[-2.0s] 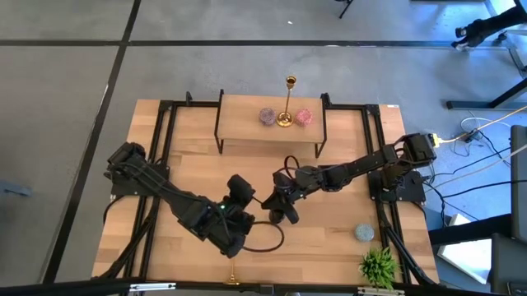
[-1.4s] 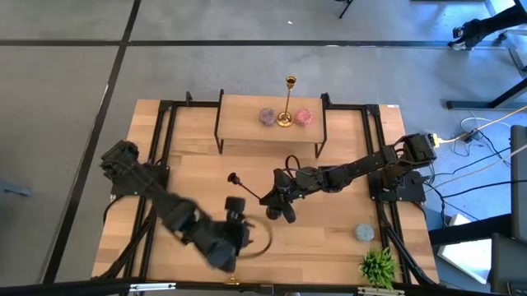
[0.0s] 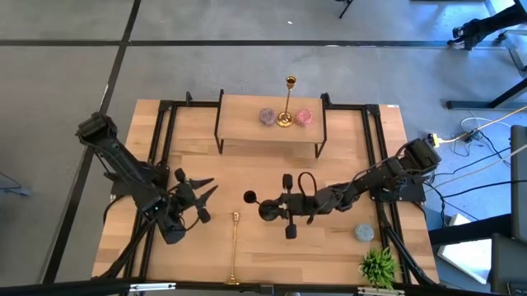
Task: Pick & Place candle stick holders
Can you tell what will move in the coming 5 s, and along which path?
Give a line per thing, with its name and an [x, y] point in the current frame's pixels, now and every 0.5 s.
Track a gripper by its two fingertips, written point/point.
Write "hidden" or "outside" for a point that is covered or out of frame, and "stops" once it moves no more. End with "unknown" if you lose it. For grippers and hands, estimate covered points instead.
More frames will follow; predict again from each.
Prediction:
black candlestick holder: [263, 206] [263, 209] [263, 210] [263, 209] [262, 208] [262, 206] [253, 173] [247, 142] [246, 122] [245, 103] [246, 103]
robot's left gripper: [215, 179]/[218, 185] [240, 195]/[240, 202] [257, 201]/[255, 209] [264, 203]/[262, 213] [266, 205]/[264, 212] [267, 206]/[266, 207] [259, 178]/[259, 178] [241, 119]/[241, 119] [246, 109]/[246, 109] [249, 102]/[249, 103] [249, 102]/[249, 102]
robot's right gripper: [260, 207]/[260, 207] [260, 212]/[260, 211] [261, 211]/[261, 210] [261, 210]/[261, 209] [260, 209]/[260, 208] [260, 210]/[260, 206] [262, 211]/[265, 195] [270, 235]/[268, 224] [270, 231]/[270, 230] stops

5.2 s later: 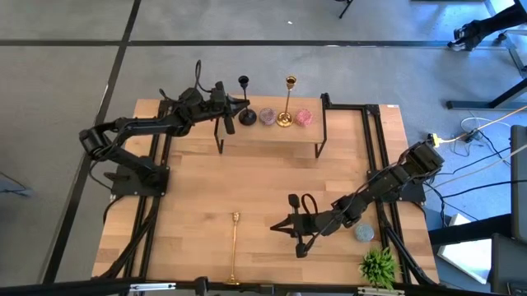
robot's left gripper: [249, 102]/[249, 102] [251, 102]/[251, 102] [251, 102]/[251, 104] [251, 103]/[252, 106] [245, 97]/[248, 107] [229, 111]/[233, 120] [230, 144]/[231, 154] [228, 157]/[230, 166] [230, 165]/[232, 175] stops
robot's right gripper: [271, 229]/[271, 229] [271, 230]/[271, 229] [271, 230]/[271, 230] [271, 230]/[271, 230] [271, 230]/[271, 230] [271, 230]/[271, 230] [270, 227]/[270, 227] [265, 214]/[264, 213] [265, 207]/[265, 207] [271, 209]/[271, 209] [304, 217]/[305, 214]

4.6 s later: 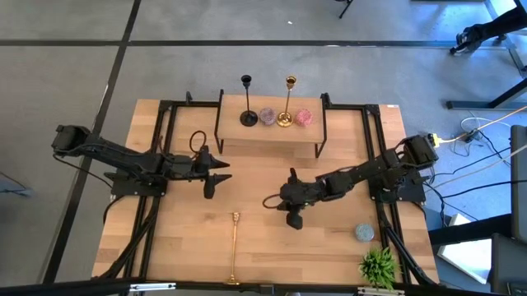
robot's right gripper: [276, 210]/[276, 209] [310, 218]/[311, 213] [340, 226]/[347, 217] [362, 233]/[370, 227] [363, 235]/[377, 227] [364, 241]/[379, 233] [362, 237]/[376, 230] [359, 235]/[372, 228] [350, 215]/[364, 207] stops

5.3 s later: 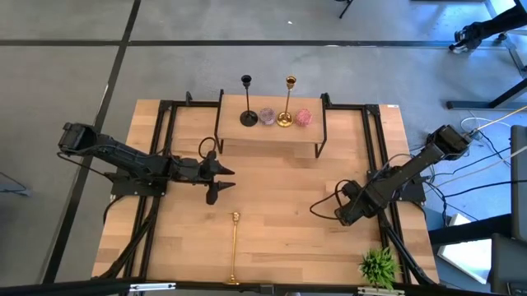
robot's left gripper: [235, 174]/[236, 184] [235, 174]/[236, 184] [235, 174]/[236, 184] [235, 175]/[236, 185] [235, 175]/[236, 185] [235, 175]/[236, 185] [235, 175]/[236, 185] [235, 176]/[235, 186] [235, 176]/[235, 186] [236, 178]/[236, 188] [237, 189]/[235, 195]
robot's right gripper: [350, 214]/[363, 206] [350, 214]/[362, 205] [347, 219]/[359, 210] [342, 224]/[358, 212] [338, 224]/[354, 212] [339, 223]/[355, 210] [340, 223]/[355, 211] [341, 224]/[354, 213] [340, 225]/[351, 216] [327, 217]/[337, 205] [307, 204]/[314, 189]

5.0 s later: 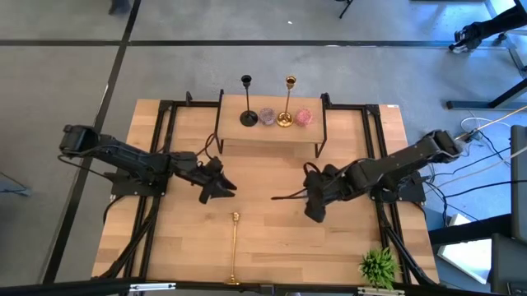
blue patterned candle tin: hidden hidden hidden hidden hidden hidden hidden hidden hidden [259, 173] [238, 138]
robot's left gripper: [237, 189]/[235, 195] [246, 194]/[244, 202] [256, 191]/[255, 194] [270, 188]/[269, 191] [272, 189]/[272, 193] [275, 189]/[276, 194] [275, 186]/[276, 191] [275, 185]/[277, 189] [272, 187]/[273, 190] [256, 172]/[258, 176] [232, 131]/[235, 134]
robot's right gripper: [307, 204]/[314, 189] [287, 213]/[291, 196] [280, 203]/[284, 186] [278, 200]/[281, 183] [278, 199]/[281, 181] [277, 198]/[281, 181] [275, 198]/[279, 181] [275, 196]/[279, 179] [278, 197]/[282, 178] stops

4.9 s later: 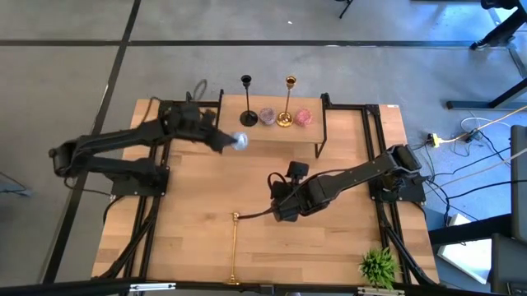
blue patterned candle tin: [239, 141] [235, 127] [233, 120] [231, 118] [228, 117] stops
robot's left gripper: [235, 140]/[238, 142] [227, 117]/[231, 120] [229, 117]/[234, 121] [227, 115]/[233, 120] [225, 113]/[232, 118] [220, 108]/[228, 114] [218, 116]/[222, 122] [222, 126]/[222, 126] stops
robot's right gripper: [282, 195]/[286, 177] [280, 196]/[285, 177] [282, 197]/[286, 178] [280, 197]/[285, 178] [280, 197]/[285, 178] [279, 197]/[284, 179] [279, 197]/[284, 179] [284, 200]/[289, 182] [293, 229]/[295, 210] [290, 226]/[295, 210] [291, 218]/[292, 214]

